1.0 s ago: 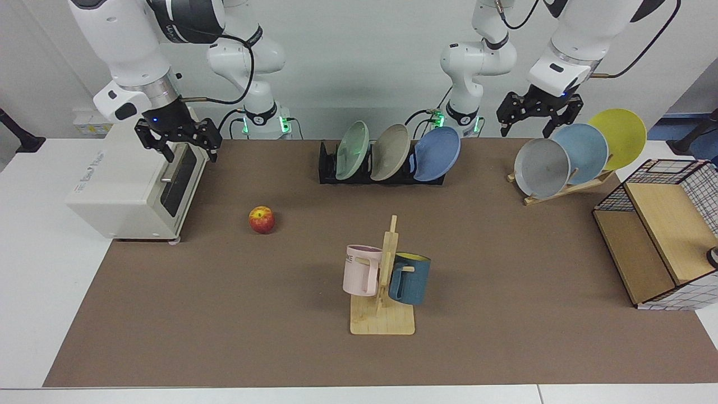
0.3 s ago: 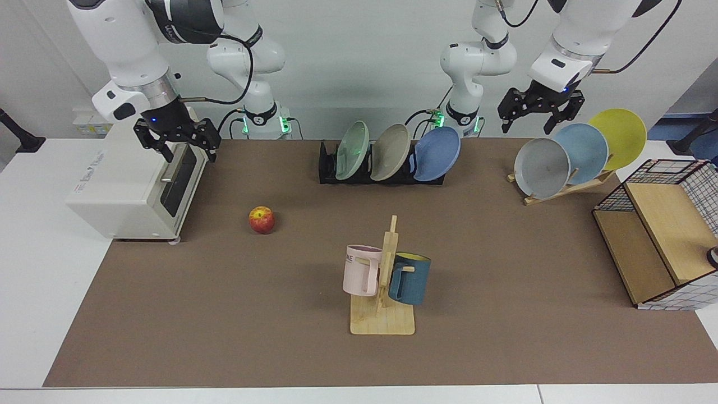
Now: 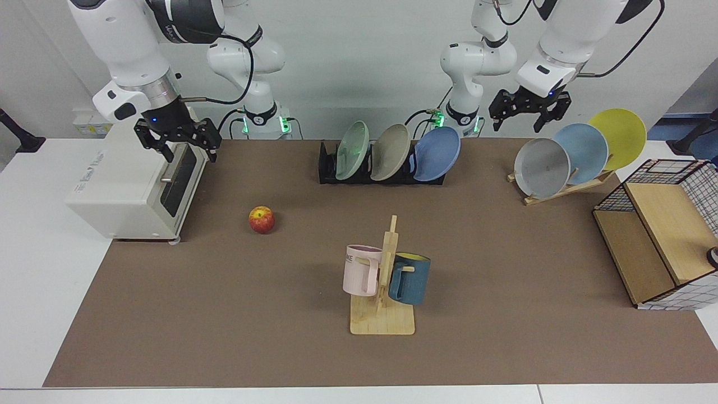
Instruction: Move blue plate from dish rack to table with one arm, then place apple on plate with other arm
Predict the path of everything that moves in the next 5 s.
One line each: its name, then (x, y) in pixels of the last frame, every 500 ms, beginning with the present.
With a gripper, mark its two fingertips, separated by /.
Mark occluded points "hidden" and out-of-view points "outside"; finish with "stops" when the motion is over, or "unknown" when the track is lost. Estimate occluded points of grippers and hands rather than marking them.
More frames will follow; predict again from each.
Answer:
blue plate: (435, 154) (435, 154) (435, 154) (436, 152) (442, 145) (450, 156) (410, 201) (376, 218) (371, 224) stops
red apple: (261, 219) (261, 219) (261, 219) (261, 219) (261, 220) (261, 220) (246, 199) (225, 171) (222, 165) (243, 170) (297, 181)
left gripper: (169, 160)/(214, 160) (179, 164)/(223, 164) (222, 193)/(261, 192) (242, 211)/(277, 211) (246, 222)/(277, 222) (248, 224)/(276, 224) (233, 203)/(264, 205) (209, 174)/(245, 178) (204, 168)/(242, 172) (227, 172)/(262, 176) (282, 185)/(314, 188)
right gripper: (496, 130)/(536, 132) (462, 147)/(496, 151) (442, 151)/(472, 156) (452, 149)/(460, 151) (462, 138)/(468, 141) (474, 147)/(479, 151) (437, 192)/(438, 199) (402, 208)/(403, 215) (398, 213)/(403, 219) (417, 206)/(433, 211) (476, 167)/(498, 171)

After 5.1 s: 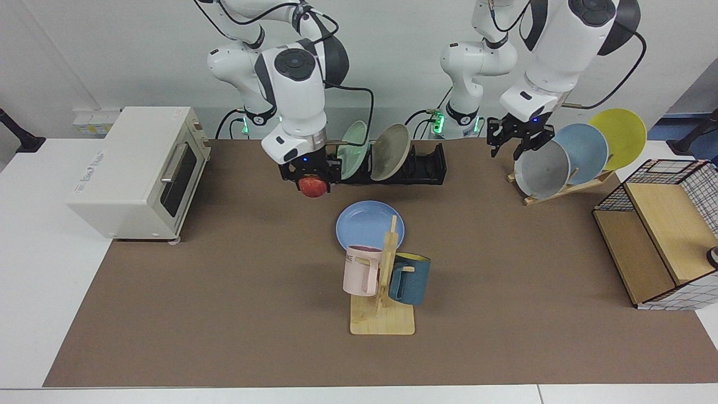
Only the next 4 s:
red apple: (313, 184) (341, 190) (363, 209) (367, 215) (371, 221) (376, 212) stops
left gripper: (298, 189)/(329, 191) (326, 194)/(355, 196) (350, 213)/(376, 216) (353, 214)/(382, 217) (353, 214)/(385, 219) (344, 210)/(378, 214) (292, 215)/(331, 216) (202, 212)/(247, 208) (164, 196)/(211, 192)
right gripper: (492, 156)/(516, 159) (504, 143)/(529, 146) (502, 143)/(546, 147) (504, 143)/(549, 147) (507, 144)/(551, 147) stops

